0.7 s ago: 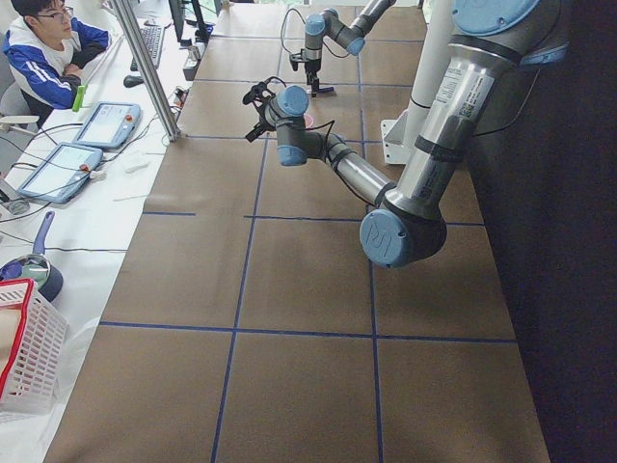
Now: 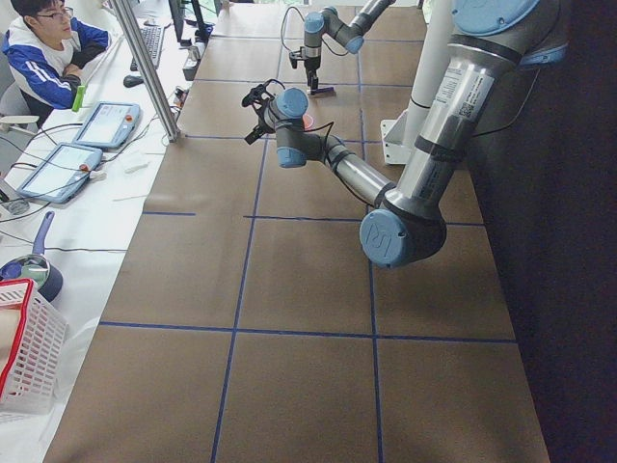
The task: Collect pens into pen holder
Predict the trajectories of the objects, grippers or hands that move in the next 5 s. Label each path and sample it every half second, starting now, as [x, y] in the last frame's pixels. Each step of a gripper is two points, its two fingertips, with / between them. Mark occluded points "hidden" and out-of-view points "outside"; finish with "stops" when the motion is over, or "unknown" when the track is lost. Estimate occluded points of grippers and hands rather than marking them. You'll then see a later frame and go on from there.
purple pen: [322, 91] [322, 91] [319, 87] [311, 77] [306, 78] [303, 85] [300, 91] [298, 104] [297, 115] [299, 122] [302, 130]
robot's left gripper: [250, 140]/[268, 124] [250, 140]/[267, 124] [250, 140]/[267, 124] [250, 145]/[267, 128] [241, 168]/[257, 149] [223, 202]/[242, 183] [225, 234]/[244, 214] [228, 250]/[246, 228] [229, 256]/[246, 233] stops
robot's right gripper: [312, 95]/[308, 87] [311, 95]/[309, 89] [311, 93]/[310, 91] [303, 82]/[302, 80] [286, 66]/[285, 65] [282, 69]/[281, 68] [289, 82]/[287, 81] [286, 96]/[284, 94] [286, 107]/[284, 105] [293, 112]/[291, 110] [298, 114]/[292, 107]

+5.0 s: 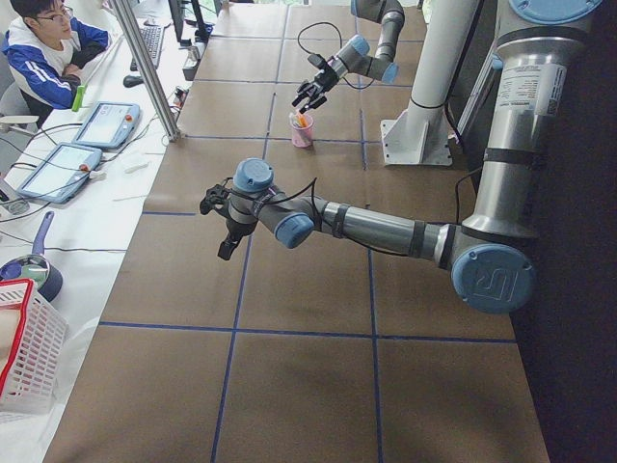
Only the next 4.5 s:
robot's left gripper: [227, 258]/[244, 235] [227, 258]/[243, 235] [226, 275]/[239, 248] [228, 317]/[239, 284] [242, 358]/[249, 322] [256, 362]/[260, 326] [263, 341]/[265, 306] stops
robot's right gripper: [298, 114]/[292, 107] [293, 94]/[281, 85] [279, 62]/[276, 52] [280, 25]/[279, 18] [286, 15]/[287, 7] [297, 10]/[299, 4] [300, 7]/[303, 1] [299, 4]/outside [307, 3]/outside [308, 2]/outside

